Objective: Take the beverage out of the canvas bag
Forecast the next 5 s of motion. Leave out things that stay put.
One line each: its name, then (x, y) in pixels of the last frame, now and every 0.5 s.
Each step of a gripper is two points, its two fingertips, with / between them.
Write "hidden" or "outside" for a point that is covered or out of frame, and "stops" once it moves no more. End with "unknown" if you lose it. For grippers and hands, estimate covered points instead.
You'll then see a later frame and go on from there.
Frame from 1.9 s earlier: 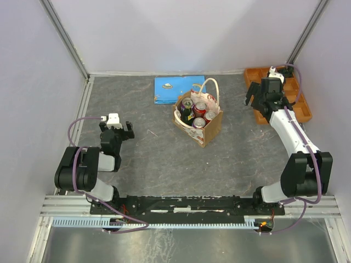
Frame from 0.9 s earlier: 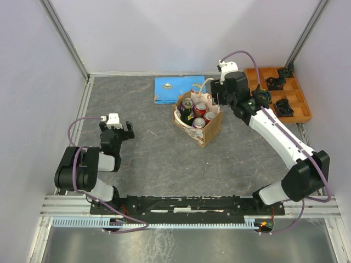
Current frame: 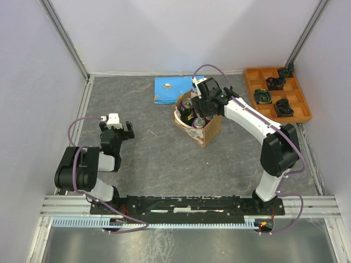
red cola can: (209, 119) (209, 119) (209, 119) (209, 119) (209, 119) (210, 118) (212, 115) (211, 112) (210, 114) stops
robot's right gripper: (201, 116)/(213, 110) (204, 113)/(218, 109) (204, 115)/(217, 111) (204, 117)/(217, 114) (205, 116)/(216, 114) (206, 116)/(217, 113) (207, 108)/(219, 105) (206, 98)/(218, 95) (219, 79)/(219, 79) (211, 102)/(225, 98) (204, 116)/(222, 111)

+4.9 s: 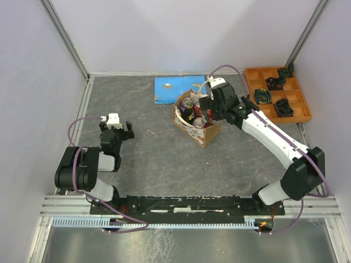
red cola can: (210, 115) (210, 115) (210, 115) (209, 116) (209, 113) hidden hidden hidden (240, 135) (239, 140) (237, 139)
robot's right gripper: (205, 116)/(223, 111) (202, 116)/(219, 111) (203, 118)/(219, 114) (203, 121)/(218, 116) (205, 119)/(218, 114) (222, 91)/(238, 85) (259, 97)/(277, 95) (238, 127)/(253, 124) (234, 138)/(248, 135) (233, 145)/(246, 142) (230, 142)/(248, 139)

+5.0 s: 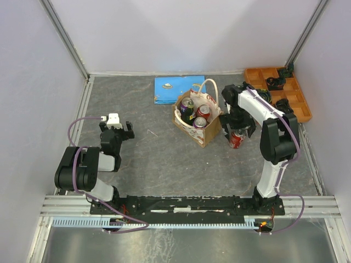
purple soda can: (200, 126) (200, 126) (200, 126) (200, 126) (200, 126) (200, 126) (200, 125) (202, 119) (207, 109) (224, 107) (222, 138)
robot's right gripper: (230, 142)/(248, 138) (238, 113)/(259, 111) (215, 100)/(235, 97) (196, 113)/(213, 107) (193, 123)/(209, 117) (192, 125)/(204, 120) (193, 125)/(204, 120) (194, 116)/(206, 111) (199, 102)/(212, 97) (216, 99)/(231, 94) (214, 135)/(227, 131)

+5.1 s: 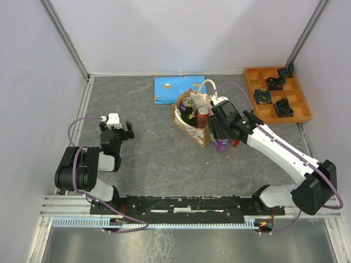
robot's right gripper: (213, 136)/(226, 132) (209, 141)/(222, 137) (209, 140)/(222, 137) (210, 129)/(229, 124) (206, 103)/(223, 99) (198, 112)/(212, 107) (197, 113)/(211, 109) (196, 112)/(208, 109) (196, 116)/(212, 112) (198, 116)/(209, 113) (202, 110)/(215, 107)

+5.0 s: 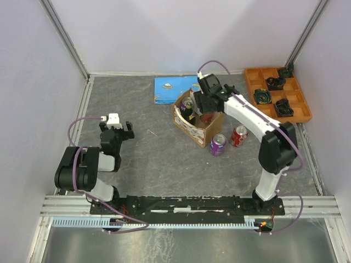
red cola can: (207, 115) hidden (239, 147) (237, 157) stops
robot's right gripper: (202, 111)/(215, 108) (218, 110)/(234, 106) (235, 144)/(251, 143) (232, 158)/(248, 158) (227, 158)/(242, 158) (226, 157)/(246, 158) (221, 134)/(242, 131) (194, 114)/(210, 108) (181, 107)/(196, 102) (185, 106)/(190, 104) (184, 99)/(189, 97)

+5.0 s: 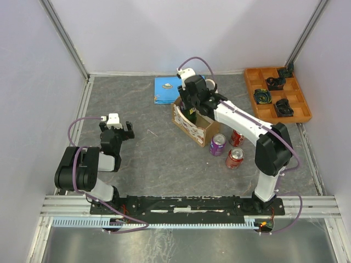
green glass bottle: (190, 113) (199, 102) (205, 113) (206, 146) (204, 157) stops
robot's right gripper: (184, 100)/(189, 97) (192, 81)/(198, 78) (206, 99)/(212, 95) (199, 136)/(204, 132) (196, 144)/(200, 140) (194, 142)/(199, 138) (191, 145)/(204, 135) (189, 130)/(206, 118) (187, 89)/(204, 82) (185, 95)/(201, 90) (181, 103)/(196, 99)

